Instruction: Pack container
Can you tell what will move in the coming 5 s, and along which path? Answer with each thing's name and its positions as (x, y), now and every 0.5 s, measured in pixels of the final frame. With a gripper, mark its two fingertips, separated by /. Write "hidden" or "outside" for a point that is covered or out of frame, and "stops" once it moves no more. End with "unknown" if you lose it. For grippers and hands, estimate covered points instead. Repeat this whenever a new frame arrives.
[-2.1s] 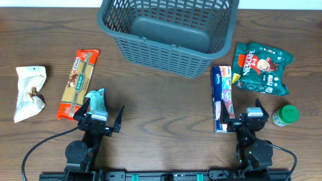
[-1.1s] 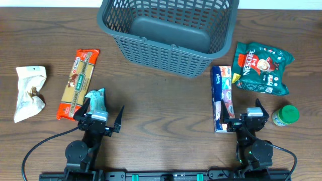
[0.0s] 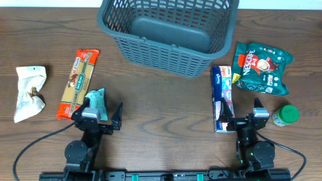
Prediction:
grey plastic basket: (169, 34) (169, 34) (169, 34) (169, 34) (169, 34) (168, 34) (167, 35) (165, 35) (162, 35) stops
left gripper: (88, 98)/(122, 103) (75, 51)/(111, 50) (101, 38)/(117, 37) (98, 34)/(116, 34) (105, 14)/(122, 16) (114, 29)/(128, 33) (117, 37)/(129, 39) (118, 43)/(130, 44) (122, 42)/(137, 48) (115, 36)/(117, 59) (87, 44)/(92, 69)
right gripper: (223, 98)/(257, 98) (231, 70)/(264, 68) (226, 54)/(242, 51) (232, 58)/(236, 76) (215, 62)/(220, 79) (206, 56)/(209, 75) (205, 55)/(208, 74) (206, 54)/(209, 73) (207, 57)/(210, 77) (241, 59)/(239, 79) (293, 50)/(283, 64)

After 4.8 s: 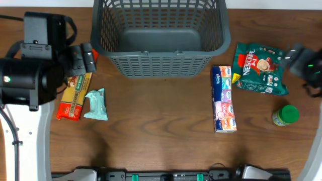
green Nescafe bag: (262, 68) (262, 68) (257, 67) (252, 66) (246, 60) (235, 38) (223, 16) (178, 22) (157, 35) (163, 38) (166, 38)
left gripper: (91, 44)/(95, 69) (82, 43)/(88, 68) (81, 43)/(87, 68) (82, 43)/(88, 68) (82, 43)/(88, 68) (83, 44)/(89, 69) (83, 45)/(89, 70) stops
right gripper: (292, 46)/(282, 64) (296, 56)/(286, 64) (284, 59)/(277, 65) (268, 60)/(264, 65) (254, 57)/(252, 62) (245, 38)/(244, 45) (236, 18)/(237, 27) (191, 20)/(194, 30) (163, 29)/(166, 43) (211, 32)/(211, 53) (259, 47)/(257, 72)

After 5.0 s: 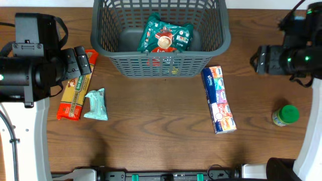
Kleenex tissue multipack: (219, 100) (219, 100) (219, 100) (219, 99) (222, 99) (239, 74) (249, 30) (215, 27) (183, 44) (169, 56) (168, 58)
right gripper: (259, 47)/(257, 72) (237, 86)/(235, 108) (221, 91)/(224, 105) (208, 94)/(228, 91) (212, 94)/(229, 91) (230, 73)/(247, 71) (240, 34)/(258, 30) (208, 26)/(221, 20) (180, 38)/(189, 42) (173, 25)/(183, 34) (254, 16)/(249, 34)

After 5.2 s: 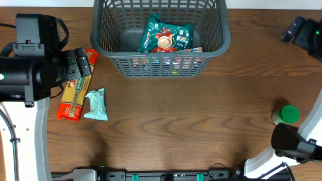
green-lidded jar: (285, 116) (285, 116) (285, 116) (285, 116) (285, 116) (285, 116) (285, 116) (283, 116) (280, 113) (276, 29) (216, 12)
right gripper: (297, 18)/(283, 40) (293, 62)/(295, 86) (280, 99)/(303, 129) (275, 100)/(298, 130) (272, 99)/(296, 127) (271, 101)/(295, 128) (271, 101)/(294, 128) (276, 105)/(291, 125) (275, 103)/(289, 122) (265, 31)/(278, 45) (213, 8)/(220, 24)

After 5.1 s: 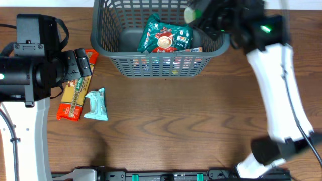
green-lidded jar: (195, 14) (192, 27) (196, 39) stops
small light-teal packet: (96, 105) (96, 105) (96, 105) (96, 105) (96, 105) (96, 105) (100, 105) (100, 80) (122, 64) (145, 48) (167, 31)
left gripper: (85, 49)/(90, 74) (85, 50)/(90, 76) (85, 51)/(90, 76) (93, 68)/(98, 87) (88, 102)/(112, 101) (88, 99)/(115, 97) (92, 101)/(109, 99) (92, 80)/(107, 77) (115, 66)/(129, 61) (139, 52)/(151, 44) (162, 38)/(174, 27)
right gripper: (195, 7)/(200, 25) (187, 8)/(195, 25) (195, 5)/(202, 18) (283, 13)/(277, 35) (267, 47)/(260, 64) (260, 56)/(253, 72) stops

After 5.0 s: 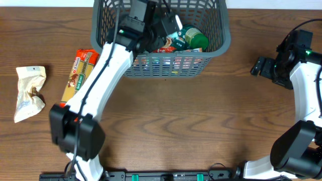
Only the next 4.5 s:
small light-teal packet: (167, 31) (162, 41) (160, 46) stops
orange spaghetti pack: (78, 84) (78, 84) (78, 84) (78, 84) (78, 84) (78, 84) (78, 84) (68, 68) (56, 48) (80, 26)
left gripper: (162, 38)/(174, 27) (136, 26)/(146, 33) (106, 16)/(112, 40) (67, 43)/(72, 62) (70, 63)/(85, 70) (72, 69)/(90, 72) (72, 70)/(90, 73) (60, 58)/(78, 59) (45, 42)/(62, 41) (69, 27)/(85, 26)

